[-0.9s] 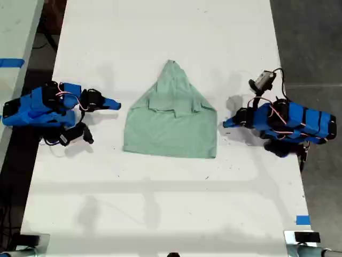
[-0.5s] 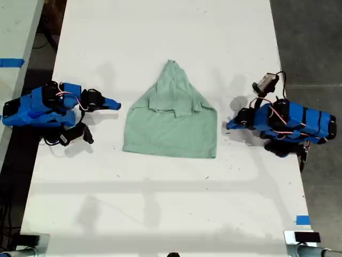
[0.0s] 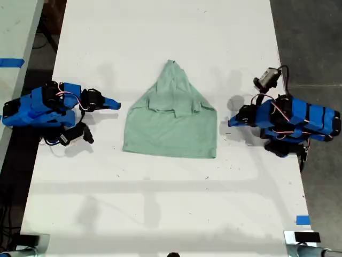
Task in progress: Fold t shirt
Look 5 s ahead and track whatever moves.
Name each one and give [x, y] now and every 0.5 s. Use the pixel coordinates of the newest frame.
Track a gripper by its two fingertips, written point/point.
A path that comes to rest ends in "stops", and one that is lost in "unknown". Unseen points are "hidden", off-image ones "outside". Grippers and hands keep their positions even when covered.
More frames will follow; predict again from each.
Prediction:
robot's right gripper: [230, 124]/[230, 124] [220, 124]/[225, 125] [214, 128]/[215, 128] [206, 125]/[207, 125] [181, 130]/[182, 130] [179, 128]/[184, 128] [207, 123]/[208, 123] [230, 125]/[231, 125] [230, 128]/[231, 129] stops

